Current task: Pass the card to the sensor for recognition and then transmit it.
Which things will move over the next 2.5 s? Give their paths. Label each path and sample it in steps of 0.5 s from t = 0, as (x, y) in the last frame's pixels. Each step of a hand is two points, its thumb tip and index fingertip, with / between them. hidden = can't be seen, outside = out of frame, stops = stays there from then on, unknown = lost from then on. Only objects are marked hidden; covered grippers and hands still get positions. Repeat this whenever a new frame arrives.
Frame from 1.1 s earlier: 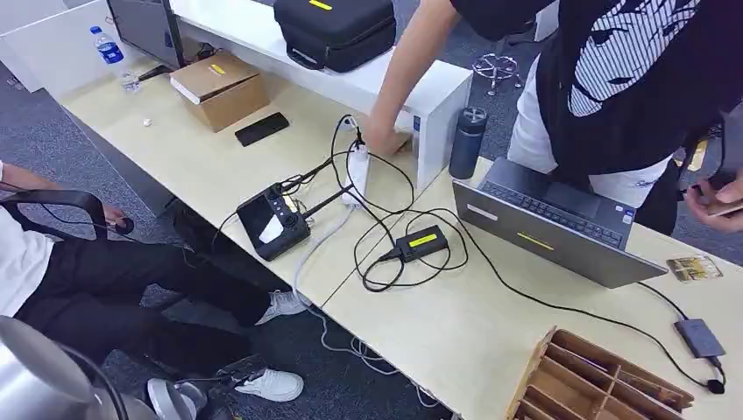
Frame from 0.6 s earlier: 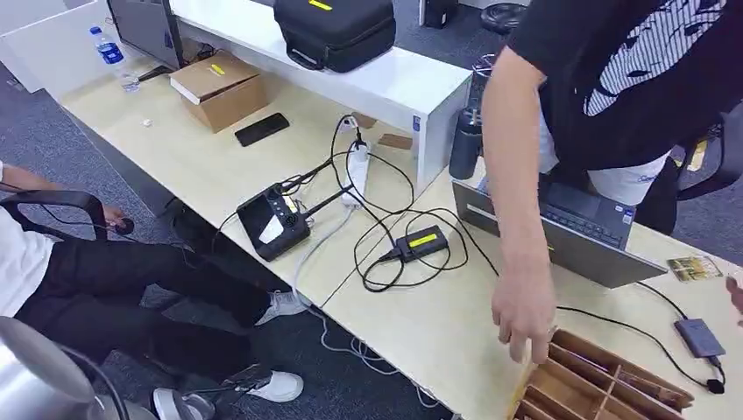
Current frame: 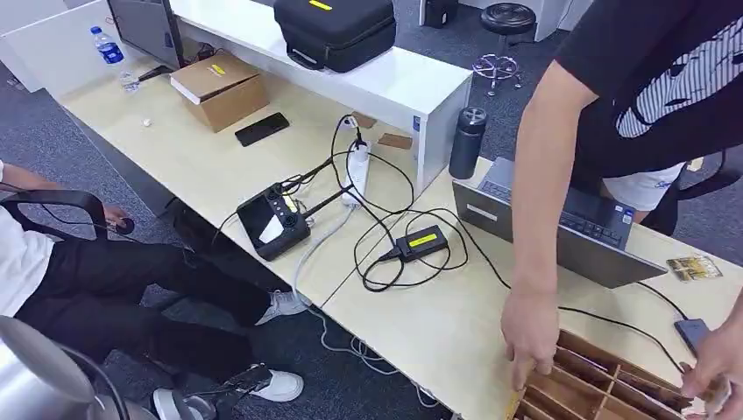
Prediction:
small stack of yellow cards: (719, 394) (719, 392) (716, 388) (707, 181) (694, 175) (682, 169)
left hand of person in black shirt: (547, 371)/(518, 390) (563, 335)/(539, 354) (558, 326)/(539, 342) (673, 174)/(664, 182) (642, 178)/(626, 189) (610, 183)/(588, 196)
right hand of person in black shirt: (686, 392)/(688, 411) (685, 394)/(687, 411) (686, 383)/(683, 398) (720, 186)/(692, 159) (697, 178)/(674, 161) (673, 170)/(655, 164)

